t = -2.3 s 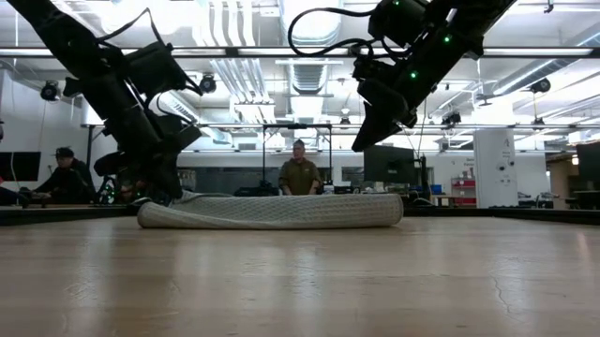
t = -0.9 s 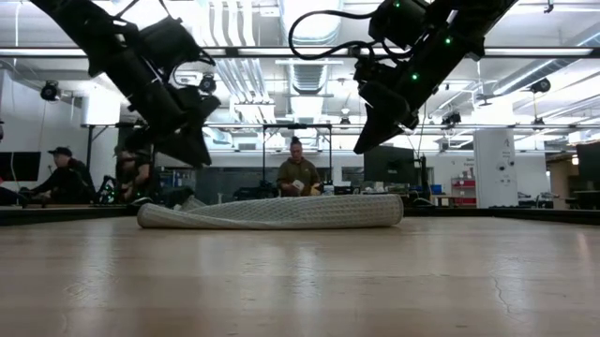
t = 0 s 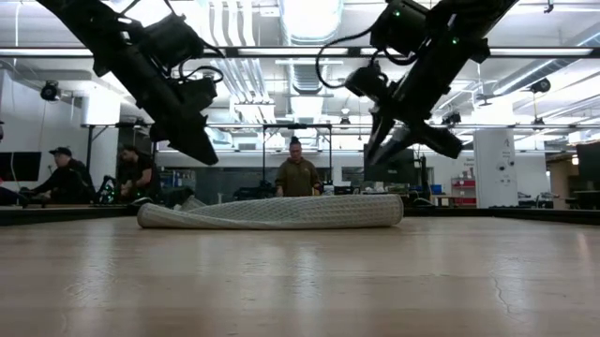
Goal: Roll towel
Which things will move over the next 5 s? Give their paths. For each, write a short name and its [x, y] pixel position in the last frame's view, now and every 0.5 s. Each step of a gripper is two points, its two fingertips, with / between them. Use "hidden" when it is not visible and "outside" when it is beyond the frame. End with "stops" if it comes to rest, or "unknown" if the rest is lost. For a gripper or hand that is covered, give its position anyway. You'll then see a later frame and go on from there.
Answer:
robot's right gripper: [366, 161]/[371, 165] [384, 174]/[389, 177] [365, 204]/[371, 207] [367, 199]/[372, 202] [371, 205]/[376, 208] [371, 206]/[376, 208] [370, 205]/[375, 208] [372, 208]/[383, 213] [368, 207]/[379, 212] [363, 216]/[374, 222] [367, 218]/[373, 221]

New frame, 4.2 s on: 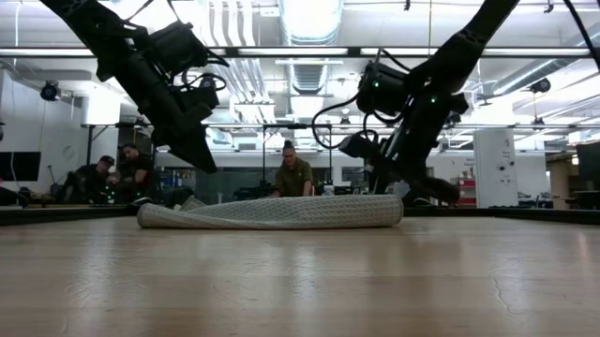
robot's right gripper: [368, 217]/[378, 222] [363, 217]/[374, 222] [371, 220]/[373, 221] [368, 213]/[368, 213] [366, 202]/[366, 202] [369, 205]/[369, 205] [368, 205]/[368, 205] [367, 204]/[370, 206] [363, 201]/[366, 203] [366, 203]/[366, 203] [365, 196]/[366, 196]

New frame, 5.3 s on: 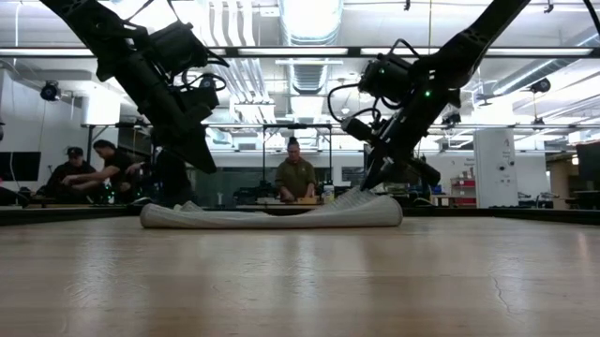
cream waffle-weave towel: [278, 215] [285, 214] [292, 211] [299, 208] [303, 207] [304, 208] [294, 215] [287, 219] stops
robot's right gripper: [362, 190]/[362, 190] [359, 185]/[359, 185] [355, 180]/[355, 180] [353, 174]/[353, 174] [351, 171]/[351, 171] [353, 172]/[353, 172] [352, 171]/[354, 173] [344, 170]/[348, 173] [358, 189]/[362, 192] [375, 203]/[380, 205] [393, 218]/[399, 220]

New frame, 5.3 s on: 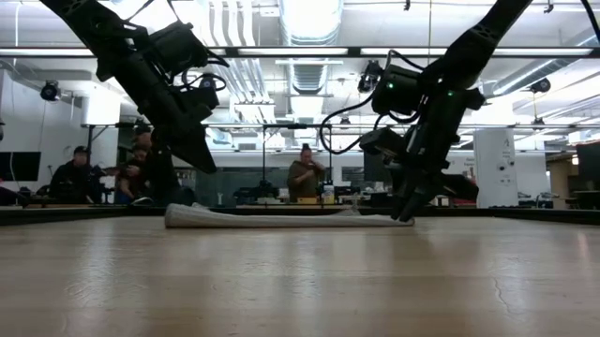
cream waffle-weave towel: [288, 220] [300, 221] [304, 222] stops
robot's left gripper: [210, 171]/[213, 170] [210, 171]/[213, 170] [210, 171]/[213, 170] [210, 171]/[213, 170] [210, 171]/[213, 170] [210, 171]/[213, 170] [205, 176]/[204, 175] [190, 177]/[179, 183] [180, 187]/[167, 193] [184, 214]/[171, 221] [191, 211]/[178, 218]
robot's right gripper: [395, 219]/[400, 221] [415, 225]/[422, 228] [444, 221]/[451, 224] [409, 144]/[414, 148] [354, 93]/[357, 100] [347, 104]/[350, 111] [347, 104]/[350, 110] [343, 93]/[345, 99] stops

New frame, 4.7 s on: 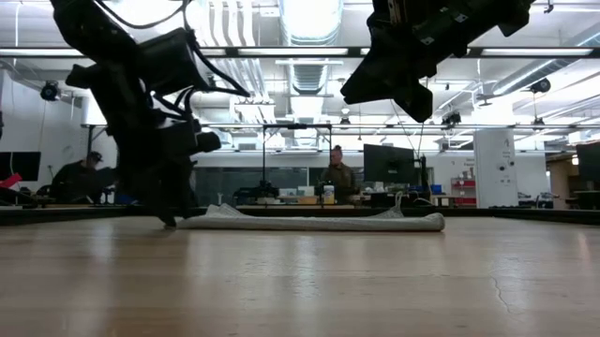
robot's left gripper: [183, 225]/[169, 232] [184, 211]/[172, 217] [180, 214]/[167, 220] [173, 221]/[160, 227] [177, 220]/[164, 226] [177, 221]/[164, 227] [172, 223]/[168, 225] [170, 224]/[170, 224] [165, 224]/[165, 224] stops
robot's right gripper: [343, 94]/[346, 100] [344, 95]/[346, 101] [344, 95]/[346, 101] [344, 95]/[346, 101] [344, 95]/[346, 101] [344, 95]/[346, 101] [344, 95]/[346, 101] [347, 99]/[349, 105] [389, 146]/[390, 148] [408, 187]/[410, 189] [426, 241]/[430, 240]

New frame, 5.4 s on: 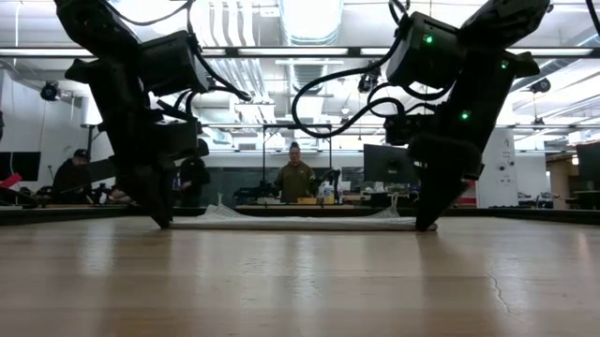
cream waffle-weave towel: [302, 222] [302, 222] [301, 220] [301, 219] [302, 217] [300, 209] [298, 199] [297, 196] [297, 196] [297, 198] [296, 201]
robot's left gripper: [166, 223]/[166, 223] [167, 223]/[166, 223] [183, 188]/[183, 188] [174, 174]/[174, 174] [191, 157]/[191, 157] [189, 163]/[189, 163] [196, 159]/[196, 159] [196, 163]/[196, 163] [193, 168]/[193, 168] [182, 186]/[182, 186] [194, 180]/[194, 180]
robot's right gripper: [421, 229]/[424, 228] [424, 229]/[424, 229] [414, 204]/[414, 204] [417, 175]/[417, 175] [424, 171]/[424, 171] [409, 168]/[409, 168] [399, 162]/[399, 162] [394, 164]/[394, 164] [392, 167]/[392, 167] [383, 164]/[383, 164] [387, 169]/[387, 169]

